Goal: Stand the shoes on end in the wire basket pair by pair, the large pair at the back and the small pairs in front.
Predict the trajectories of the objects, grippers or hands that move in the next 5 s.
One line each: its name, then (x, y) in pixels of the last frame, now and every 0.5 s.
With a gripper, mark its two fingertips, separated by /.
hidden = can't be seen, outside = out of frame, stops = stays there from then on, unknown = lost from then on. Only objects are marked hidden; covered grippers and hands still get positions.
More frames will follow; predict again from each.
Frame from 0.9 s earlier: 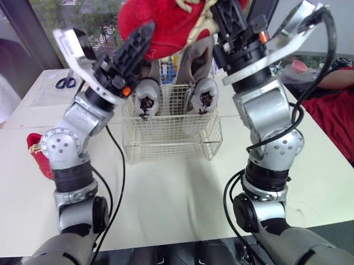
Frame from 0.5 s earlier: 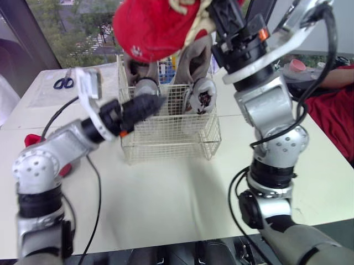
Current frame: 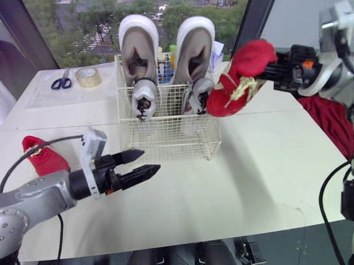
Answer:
red baby shoe with yellow laces: (241, 78) (226, 98) (222, 98) (213, 107) (203, 118) (192, 129) (190, 131) stops
red baby shoe with yellow laces: (47, 158) (47, 158) (47, 158) (47, 158) (47, 158) (47, 158) (47, 158) (47, 158) (52, 152) (76, 121) (100, 89)
left gripper: (145, 152)/(161, 166) (141, 154)/(157, 169) (140, 154)/(156, 169) (136, 152)/(152, 167) (132, 149)/(148, 164) (128, 146)/(143, 161) (98, 143)/(112, 155) (63, 141)/(74, 148) (40, 132)/(50, 135) (66, 99)/(77, 99) (93, 66)/(103, 63)
right gripper: (252, 59)/(244, 72) (231, 78)/(228, 97) (227, 78)/(223, 96) (223, 83)/(219, 103) (219, 89)/(215, 112) (215, 95)/(210, 121) (216, 104)/(215, 131) (218, 113)/(221, 142) (220, 120)/(226, 150) (220, 118)/(224, 143) (220, 116)/(223, 136)

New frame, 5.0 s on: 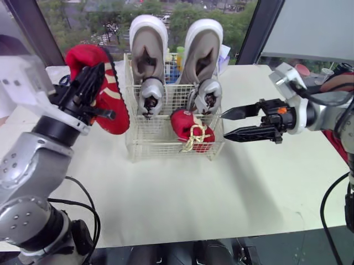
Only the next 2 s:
red baby shoe with yellow laces: (100, 89) (132, 103) (140, 120) (140, 127) (140, 129)
left gripper: (93, 66)/(103, 63) (127, 85)/(136, 82) (141, 113)/(151, 109) (134, 140)/(145, 142) (122, 167)/(136, 178)
right gripper: (220, 116)/(223, 136) (221, 113)/(220, 133) (224, 114)/(222, 132) (225, 120)/(223, 137) (227, 128)/(224, 144)

